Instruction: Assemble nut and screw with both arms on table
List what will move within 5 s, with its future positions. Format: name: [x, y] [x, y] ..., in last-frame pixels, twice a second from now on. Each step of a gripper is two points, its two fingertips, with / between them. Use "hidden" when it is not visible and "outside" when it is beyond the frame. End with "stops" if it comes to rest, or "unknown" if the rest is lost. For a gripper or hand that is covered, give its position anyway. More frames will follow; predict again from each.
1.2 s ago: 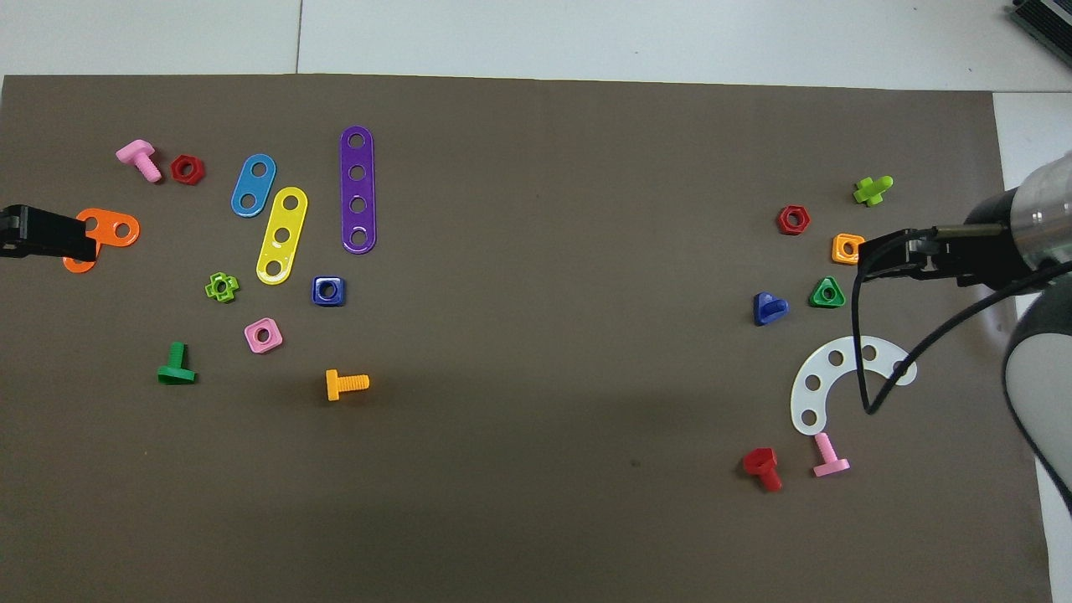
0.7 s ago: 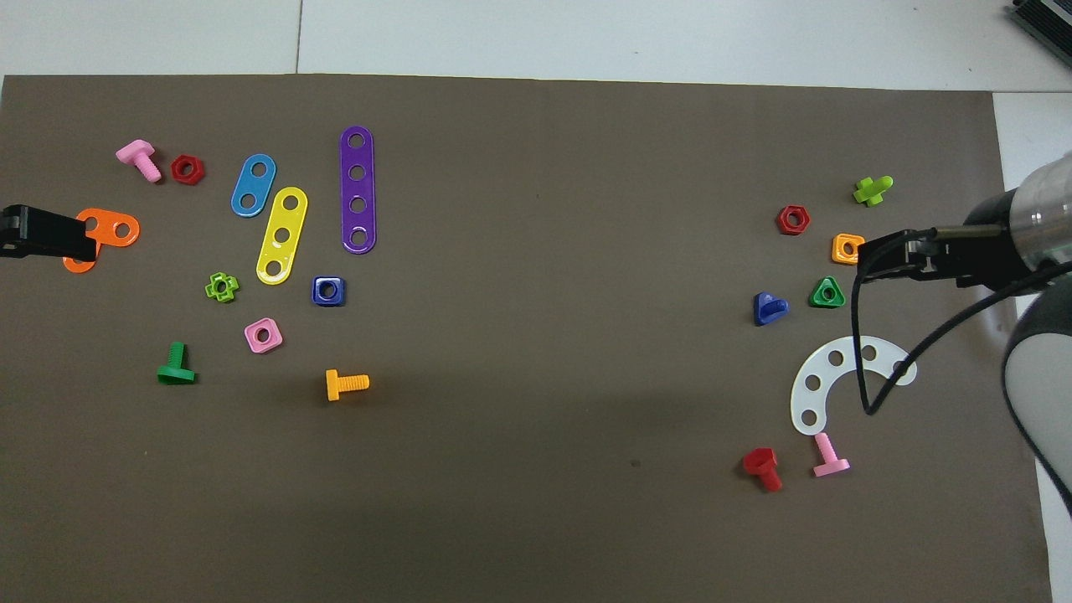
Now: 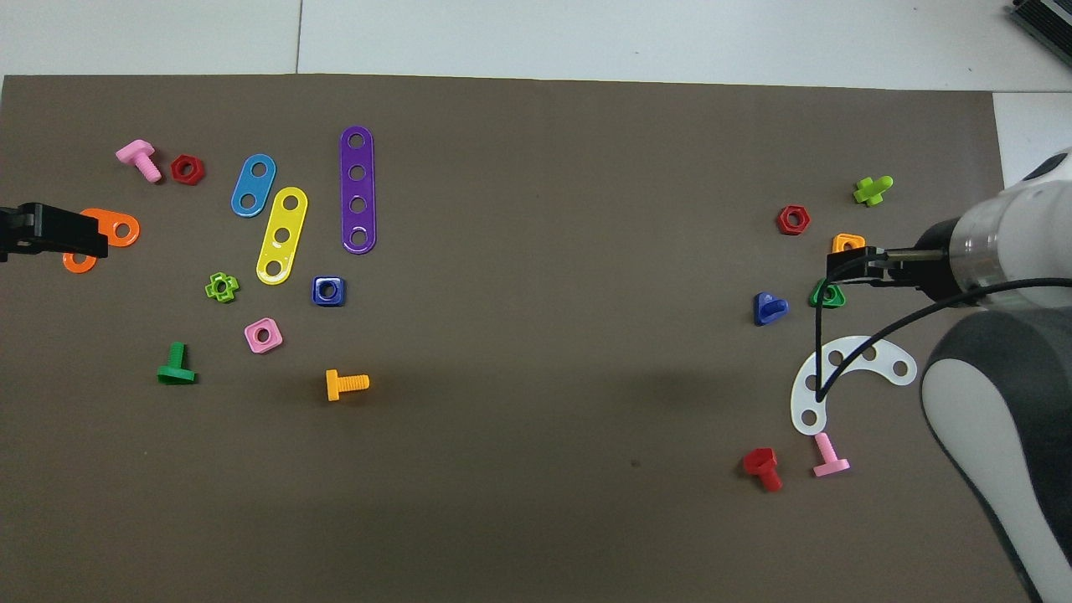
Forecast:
blue square nut: [330, 291] [330, 291] [330, 291] [330, 291] [330, 291] [326, 276] [319, 242] [328, 232] [368, 236] [440, 259] [506, 289]
blue triangular-head screw: [769, 308] [769, 308] [769, 308] [769, 308] [770, 309] [733, 315] [643, 325] [595, 332] hidden [551, 342] [551, 342]
robot's left gripper: [93, 244]/outside [255, 243]/[182, 247] [334, 264]/[274, 264] [353, 281]/[304, 280] [340, 285]/[312, 284] [336, 272]/[308, 272] [333, 235]/[302, 236] [342, 218]/[312, 223] [399, 227]/[369, 233] [448, 244]/[417, 250] [522, 278]/[491, 282]
robot's right gripper: [916, 279]/[835, 275] [871, 278]/[799, 275] [831, 276]/[768, 273] [818, 297]/[761, 296] [796, 302]/[767, 302] [760, 304]/[748, 304] [660, 319]/[648, 318] [590, 330]/[578, 328] [562, 337]/[550, 335] [578, 331]/[531, 319] [656, 313]/[588, 297]

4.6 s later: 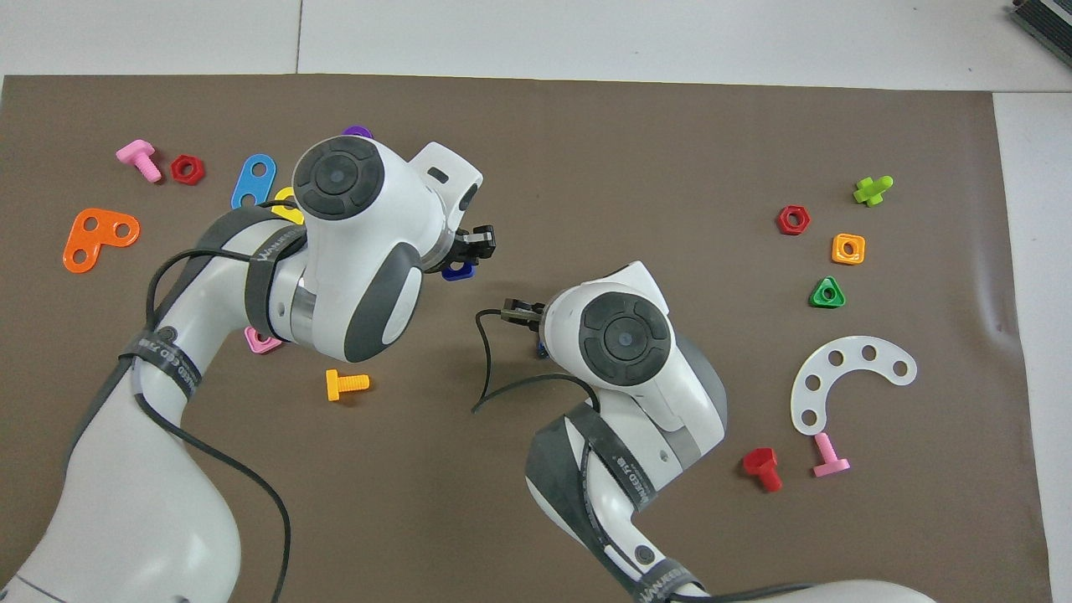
blue square nut: [457, 266] [524, 298] [554, 337] hidden hidden hidden [548, 358] stops
robot's left gripper: [470, 253]/[439, 259] [542, 291]/[510, 295] [562, 326]/[532, 328] [564, 349]/[535, 350] [567, 345]/[523, 347] [492, 261]/[431, 276] [299, 249]/[233, 269] [162, 297]/[88, 312] [64, 313]/outside [39, 315]/outside [67, 267]/outside
robot's right gripper: [589, 329]/[528, 313] [708, 296]/[637, 282] [839, 263]/[762, 255] [910, 246]/[827, 254] [942, 236]/[855, 244] [946, 249]/[859, 256] [945, 263]/[859, 269] stops

